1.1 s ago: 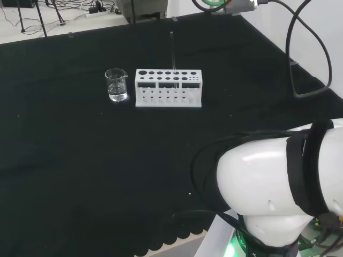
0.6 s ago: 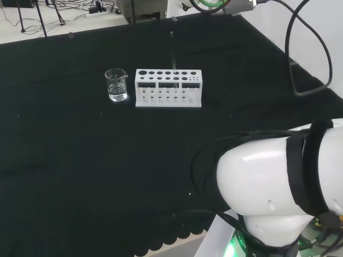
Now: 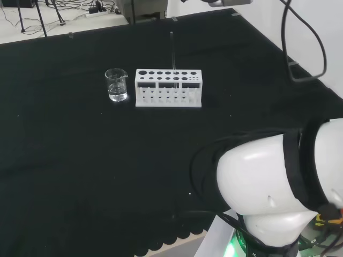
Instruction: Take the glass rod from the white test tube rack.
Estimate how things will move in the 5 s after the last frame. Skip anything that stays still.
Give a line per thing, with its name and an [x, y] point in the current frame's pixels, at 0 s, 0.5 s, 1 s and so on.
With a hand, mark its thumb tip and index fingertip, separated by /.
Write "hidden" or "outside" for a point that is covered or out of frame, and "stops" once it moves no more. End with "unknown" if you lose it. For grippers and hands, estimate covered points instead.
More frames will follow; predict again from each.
white robot hand: outside outside [178, 2]/[174, 0] [177, 7]/[172, 3] [174, 13]/[170, 7] [170, 24]/[167, 17] [169, 30]/[167, 24] [169, 36]/[166, 29] [169, 41]/[166, 34] [170, 45]/[166, 39] [170, 46]/[165, 41]

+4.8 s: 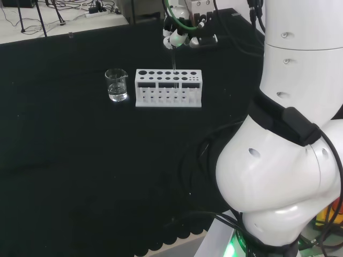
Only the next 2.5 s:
clear glass rod: [174, 63] [171, 64] [174, 52] [168, 43] [163, 34] [158, 27]
white robot hand: [171, 47]/[166, 41] [168, 46]/[164, 41] [173, 37]/[168, 33] [168, 25]/[163, 21] [164, 13]/[159, 10] [161, 3]/[155, 1]

